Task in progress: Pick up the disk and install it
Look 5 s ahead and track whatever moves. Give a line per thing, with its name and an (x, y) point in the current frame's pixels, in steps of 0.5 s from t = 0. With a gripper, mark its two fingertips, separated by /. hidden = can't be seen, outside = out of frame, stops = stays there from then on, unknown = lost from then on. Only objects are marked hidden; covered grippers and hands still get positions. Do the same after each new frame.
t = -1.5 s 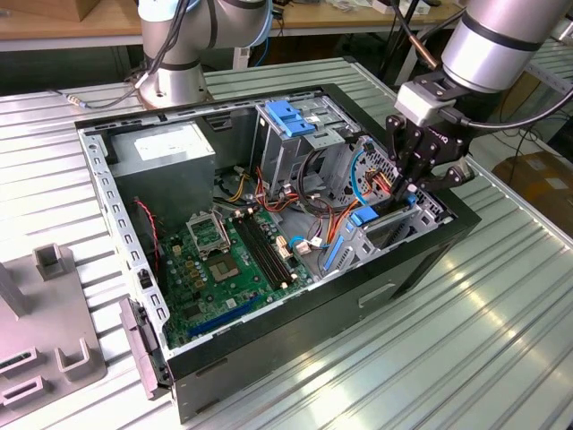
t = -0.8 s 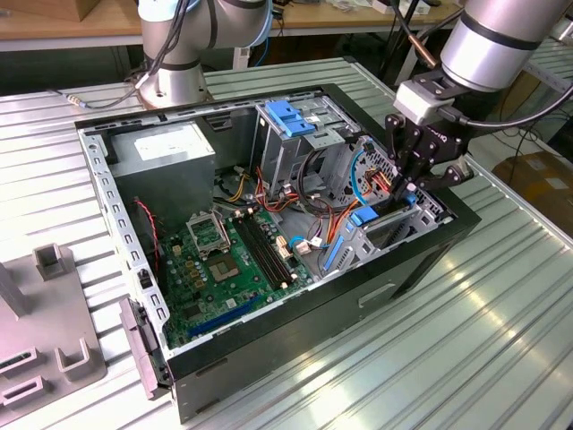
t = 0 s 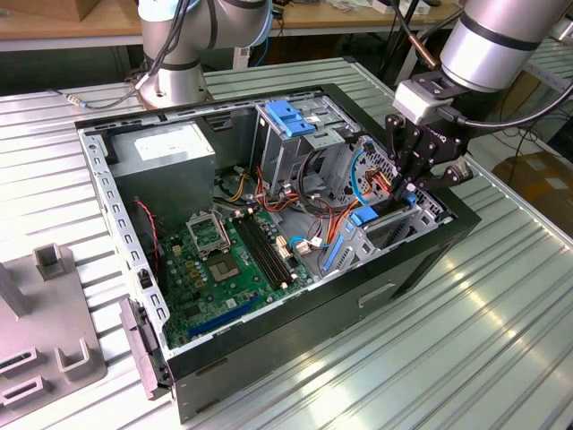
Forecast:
gripper: (398, 190)/(401, 193) (397, 191)/(401, 194) (395, 194)/(399, 198) (395, 194)/(399, 198) (397, 187)/(404, 194) (401, 188)/(402, 189) (402, 188)/(402, 188) (402, 188)/(402, 188) (402, 187)/(402, 188) (404, 185)/(404, 185) (407, 180)/(407, 180)

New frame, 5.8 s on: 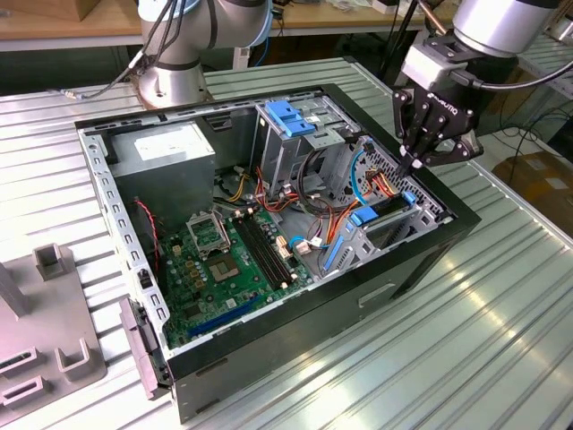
gripper: (406, 172)/(406, 172) (403, 169)/(403, 169) (400, 165)/(400, 165) (396, 159)/(396, 159) (390, 153)/(390, 153) (384, 147)/(385, 147) (379, 138)/(379, 139) (377, 134)/(377, 134) (376, 134)/(376, 134) (373, 136)/(373, 136) (369, 139)/(369, 139)

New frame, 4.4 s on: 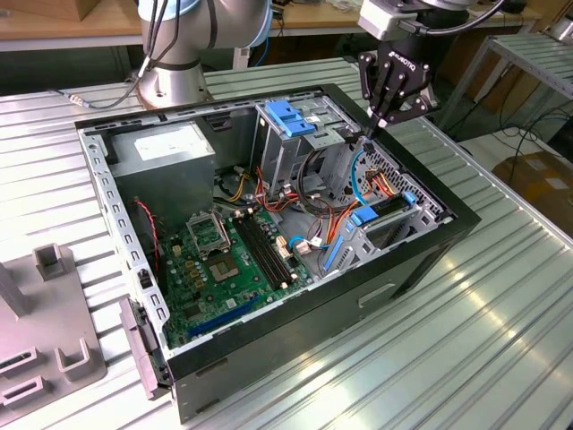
gripper: (374, 135)/(374, 135) (370, 138)/(370, 138) (368, 139)/(368, 139) (367, 140)/(367, 140) (368, 139)/(369, 139) (369, 140)/(369, 140) (361, 134)/(374, 145) (361, 138)/(374, 149) (361, 142)/(371, 150) (368, 149)/(368, 149) (369, 152)/(372, 155)

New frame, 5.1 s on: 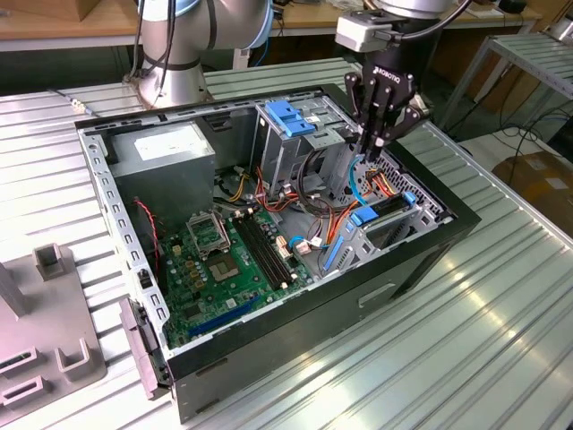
gripper: (368, 152)/(374, 156) (368, 156)/(375, 161) (371, 158)/(374, 160) (369, 158)/(372, 160) (367, 157)/(370, 159) (368, 158)/(371, 160) (375, 167)/(378, 169) (377, 170)/(380, 173) stops

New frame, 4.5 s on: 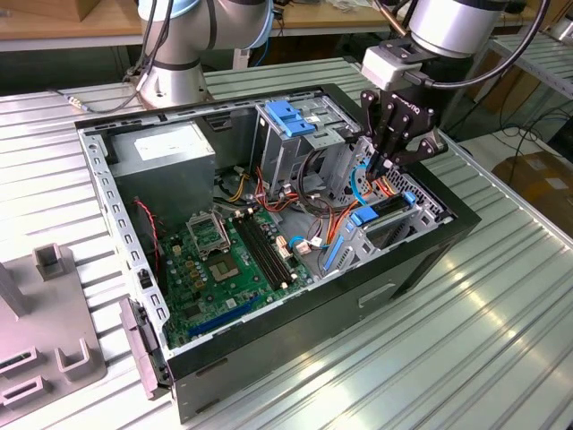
gripper: (377, 170)/(380, 173) (377, 171)/(380, 174) (382, 175)/(385, 178) (386, 180)/(389, 183) (388, 183)/(391, 186) (389, 185)/(392, 188) (392, 190)/(395, 193) (393, 192)/(396, 195) (392, 191)/(395, 194) (390, 194)/(393, 197) (389, 196)/(392, 199)

